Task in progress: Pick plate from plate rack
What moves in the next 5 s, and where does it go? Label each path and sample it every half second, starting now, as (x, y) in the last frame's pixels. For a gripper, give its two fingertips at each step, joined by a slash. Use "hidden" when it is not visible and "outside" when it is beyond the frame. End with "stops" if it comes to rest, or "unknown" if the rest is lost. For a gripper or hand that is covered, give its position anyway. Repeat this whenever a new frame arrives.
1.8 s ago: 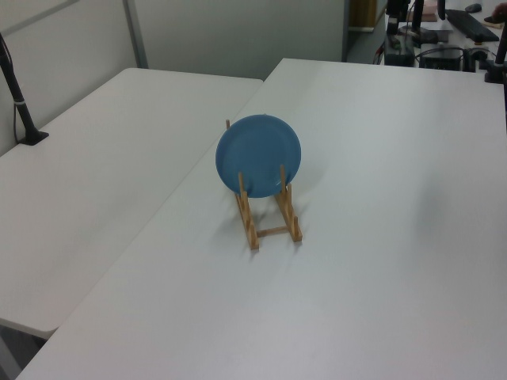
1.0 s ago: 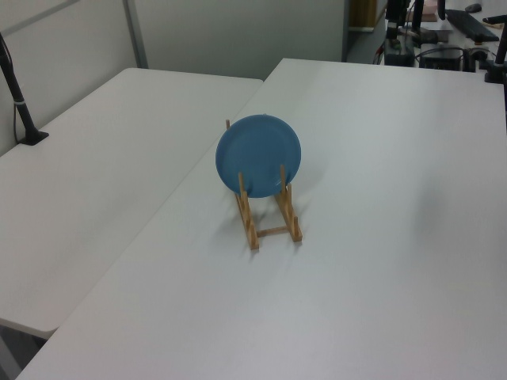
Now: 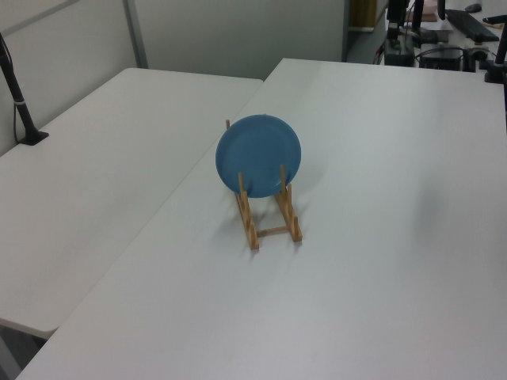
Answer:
robot gripper: (392, 39)/(396, 26) (396, 39)/(399, 27) (366, 45)/(371, 32) (333, 55)/(340, 42) (294, 89)/(301, 74) (286, 99)/(293, 83) (278, 110)/(285, 94) (276, 115)/(283, 98) (268, 130)/(275, 114) (267, 124)/(272, 110) (267, 123)/(272, 112)

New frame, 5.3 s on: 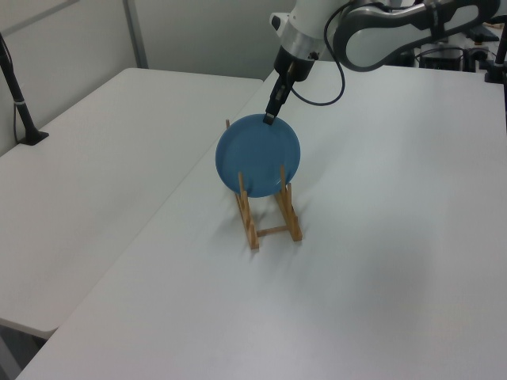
blue plate: (257, 155) (249, 151) (246, 144) (245, 129) (263, 114) (322, 104) (368, 120) (384, 144) (381, 162) (383, 170) (383, 169)
wooden plate rack: (261, 188) (250, 186) (250, 191) (252, 202) stops
robot gripper: (268, 123)/(272, 115) (269, 121)/(271, 117) (267, 115)/(269, 112) (267, 99)/(269, 96) (283, 84)/(285, 80) (332, 73)/(333, 70) (371, 92)/(372, 89) (384, 118)/(386, 114) (384, 135)/(386, 129) (388, 138)/(391, 124) (387, 122)/(392, 109)

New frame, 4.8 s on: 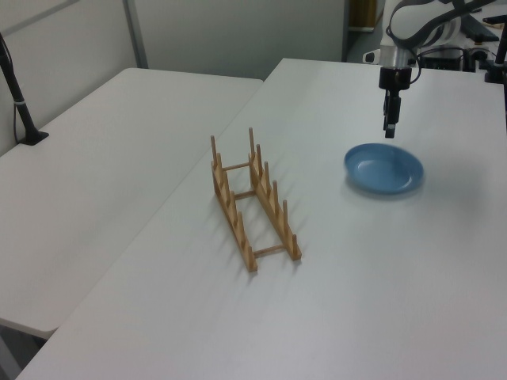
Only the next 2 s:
robot gripper: (389, 137)/(393, 122) (382, 94)/(392, 87) (378, 53)/(394, 51) (383, 37)/(393, 28) (385, 39)/(391, 27)

